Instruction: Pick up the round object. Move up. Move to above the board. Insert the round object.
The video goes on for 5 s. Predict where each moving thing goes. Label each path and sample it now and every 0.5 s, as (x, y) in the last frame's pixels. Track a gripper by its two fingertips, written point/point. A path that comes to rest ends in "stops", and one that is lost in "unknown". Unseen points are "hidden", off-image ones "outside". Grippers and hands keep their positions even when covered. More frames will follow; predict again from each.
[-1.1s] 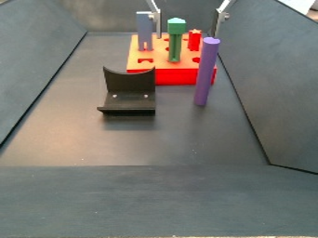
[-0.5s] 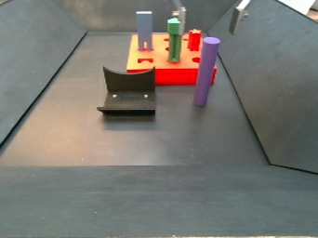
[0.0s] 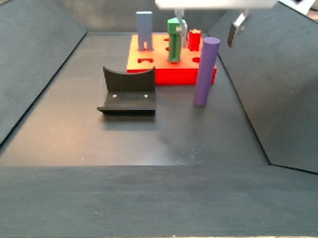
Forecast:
purple cylinder: (206, 71) (205, 71) (203, 69) (202, 66) (203, 58) (205, 38) (206, 17) (205, 1) (200, 0) hidden hidden
gripper: (187, 45)/(227, 44) (186, 58)/(225, 56) (195, 56)/(213, 55) (194, 54)/(211, 53) (196, 40)/(214, 40) (198, 19)/(217, 20) outside outside outside outside outside

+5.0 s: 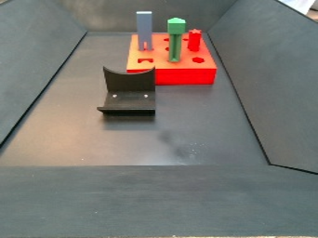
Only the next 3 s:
purple cylinder: hidden (175, 0) (171, 9) (168, 20) (176, 23) (175, 27) (171, 33)
gripper: outside outside outside (160, 2)/(175, 2) (170, 4)/(185, 5) (166, 6)/(180, 6) (163, 17)/(177, 17)

